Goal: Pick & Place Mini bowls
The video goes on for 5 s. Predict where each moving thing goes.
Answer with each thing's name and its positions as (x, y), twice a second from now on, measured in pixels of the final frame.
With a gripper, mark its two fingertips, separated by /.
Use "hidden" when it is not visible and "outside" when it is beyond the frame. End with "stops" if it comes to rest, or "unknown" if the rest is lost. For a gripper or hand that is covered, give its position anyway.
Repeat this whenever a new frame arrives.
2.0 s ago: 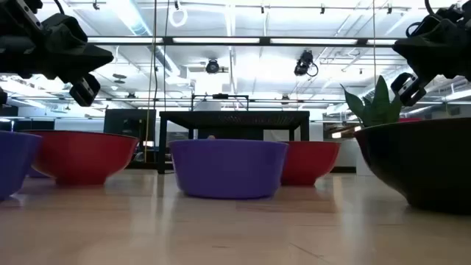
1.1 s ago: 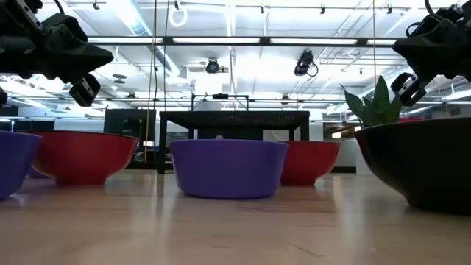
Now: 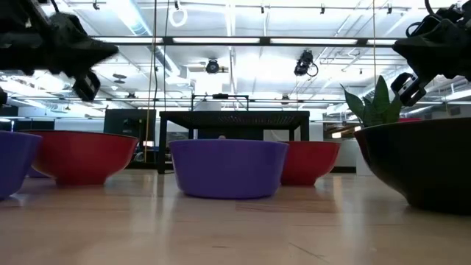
purple mini bowl: (56, 162) (56, 162) (56, 162) (56, 162) (56, 162) (56, 162) (56, 162) (56, 162) (56, 162) (55, 159) (121, 83)
robot's left gripper: (117, 49)/(115, 47) (117, 2)/(117, 2) (88, 81)/(87, 81) (50, 127)/(33, 126) (45, 148)/(36, 149) (48, 148)/(44, 149) (51, 147)/(45, 148) (44, 160)/(39, 161) (49, 153)/(44, 154) (41, 153)/(41, 153) (132, 39)/(132, 39)

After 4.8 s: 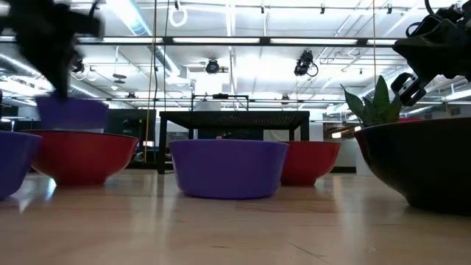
purple mini bowl: (72, 114) (195, 37) (202, 90) (208, 110) stops
robot's left gripper: (71, 96)/(71, 96) (196, 29)/(196, 29) (208, 102)/(208, 102) (213, 103)/(213, 103) (213, 103)/(214, 103) (195, 75)/(197, 71) (200, 8)/outside (225, 48)/(218, 39) (197, 119)/(189, 119) (194, 147)/(182, 152) (190, 148)/(184, 151)

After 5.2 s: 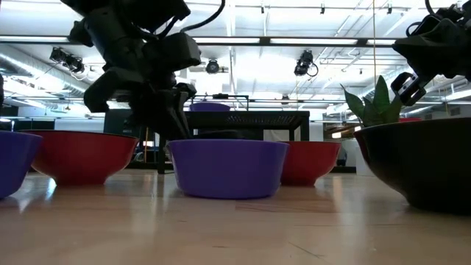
black mini bowl: (216, 155) (223, 108) (254, 60) (273, 74) (264, 104) (262, 107) stops
robot's left gripper: (189, 147)/(188, 148) (205, 106)/(205, 106) (255, 22)/(255, 22) (274, 73)/(274, 73) (264, 97)/(264, 97) (262, 102)/(262, 102) (266, 98)/(266, 100) (266, 62)/(267, 66) (239, 50)/(237, 48) (214, 73)/(212, 71) outside

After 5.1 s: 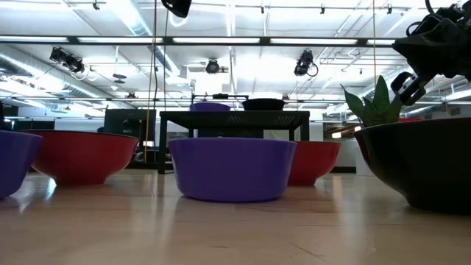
red mini bowl: (79, 157) (79, 157) (79, 157) (79, 157) (79, 157) (92, 155) (126, 141) (202, 86) (233, 87) (230, 99) (229, 99)
robot's left gripper: outside outside outside (112, 93)/(101, 90) (106, 145)/(98, 146) (105, 148)/(100, 149) (117, 127)/(117, 127) (210, 61)/(210, 61) (246, 77)/(247, 77) (235, 92)/(235, 93) (234, 92)/(234, 93)

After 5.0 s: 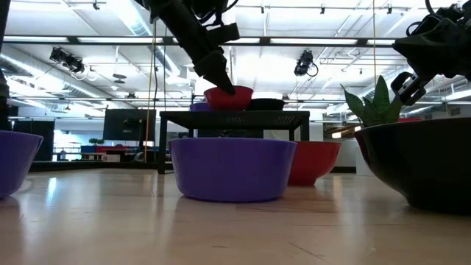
robot's left gripper: (234, 92)/(234, 93) (233, 92)/(233, 94) (231, 90)/(232, 94) (228, 66)/(231, 69) (193, 63)/(187, 59) (171, 77)/(165, 69) (157, 67)/(151, 58) (155, 89)/(149, 79) (156, 84)/(151, 75) (157, 80)/(152, 70) (158, 76)/(155, 67)
robot's right gripper: (396, 45)/(394, 47) (396, 45)/(394, 47) (396, 45)/(394, 47) (396, 45)/(394, 47) (396, 45)/(394, 47) (396, 45)/(394, 47) (396, 45)/(394, 47) (396, 45)/(394, 47) (378, 45)/(376, 47) (373, 15)/(371, 18) (309, 42)/(306, 44)

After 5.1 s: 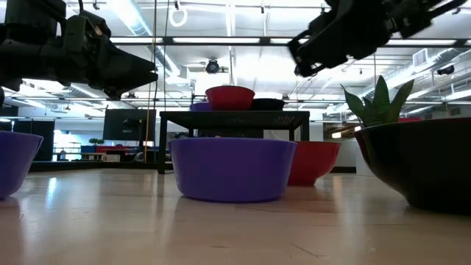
purple mini bowl: (233, 169) (233, 169) (232, 169) (230, 169) (241, 109) (253, 60) (257, 70) (248, 75) (228, 82) (215, 62) (209, 69)
robot's left gripper: (158, 76)/(155, 67) (158, 77)/(154, 68) (158, 77)/(154, 68) (158, 77)/(155, 68) (171, 44)/(160, 31) (227, 44)/(214, 42) (241, 59)/(226, 60) (228, 54)/(225, 53) (209, 73)/(208, 73) (219, 22)/(219, 22) (218, 57)/(218, 57)
robot's right gripper: (311, 51)/(305, 55) (297, 130)/(277, 131) (304, 143)/(285, 140) (291, 154)/(277, 151) (271, 69)/(270, 69) (290, 42)/(290, 43) (290, 47)/(290, 47) (285, 46)/(283, 46) outside (375, 34)/(360, 43) (356, 44)/(348, 48)

